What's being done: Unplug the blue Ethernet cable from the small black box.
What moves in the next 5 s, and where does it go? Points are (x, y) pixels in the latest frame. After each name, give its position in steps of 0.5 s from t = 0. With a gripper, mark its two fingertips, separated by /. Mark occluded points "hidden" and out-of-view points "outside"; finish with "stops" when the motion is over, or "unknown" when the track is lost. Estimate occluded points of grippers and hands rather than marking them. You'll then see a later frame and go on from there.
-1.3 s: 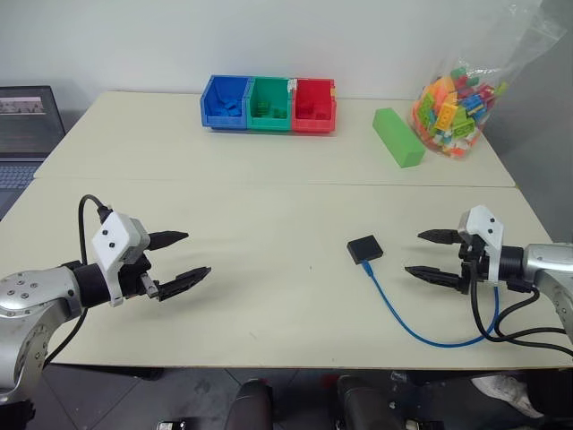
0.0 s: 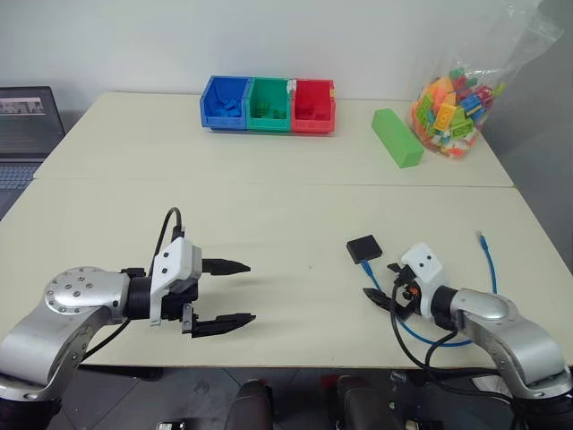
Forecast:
small black box: (364, 249) (350, 237) (331, 222) (293, 223) (269, 231) (264, 229) (263, 231) (270, 241) (270, 245) stops
blue Ethernet cable: (438, 300) (432, 291) (425, 279) (410, 263) (398, 256) (394, 254) (393, 255) (394, 261) stops
left gripper: (251, 269)/(256, 316) (253, 258)/(260, 297) (252, 245)/(260, 274) (259, 230)/(267, 251) (267, 222)/(274, 238) (272, 228)/(278, 237) (273, 231)/(276, 237) (279, 241)/(282, 251) (279, 245)/(281, 257) stops
right gripper: (387, 266)/(363, 288) (367, 251)/(351, 265) (346, 235)/(341, 241) (313, 228)/(312, 234) (293, 230)/(295, 238) (289, 227)/(291, 236) (289, 227)/(291, 241) (299, 233)/(296, 257) (297, 239)/(291, 264) (291, 242)/(283, 263) (288, 245)/(282, 262)

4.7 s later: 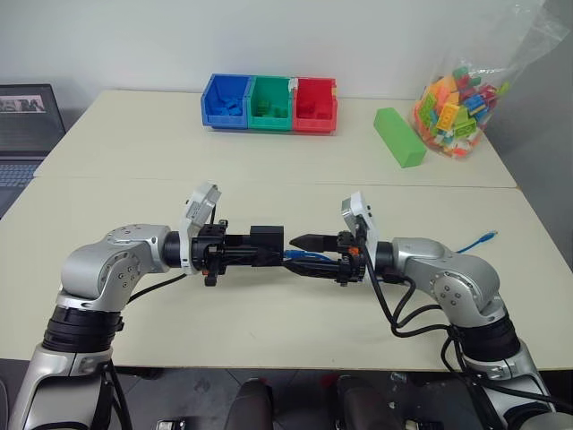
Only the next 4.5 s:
small black box: (267, 246) (267, 246) (266, 248) (258, 259) (252, 246) (245, 225) (198, 198) (197, 206) stops
blue Ethernet cable: (391, 263) (391, 263) (390, 265) (397, 264) (425, 235) (432, 234) stops
left gripper: (276, 246)/(278, 257) (276, 246)/(278, 257) (275, 248)/(277, 259) (267, 260)/(267, 270) (261, 245)/(263, 255) (252, 220)/(257, 229) (197, 193)/(210, 202) (191, 201)/(217, 207) (164, 211)/(203, 222) (136, 216)/(172, 236)
right gripper: (289, 242)/(281, 262) (288, 247)/(283, 261) (288, 252)/(285, 260) (310, 247)/(308, 251) (364, 189)/(359, 192) (371, 180)/(350, 187) (305, 184)/(292, 211) (303, 193)/(290, 222) (317, 203)/(307, 233) (346, 210)/(340, 241)

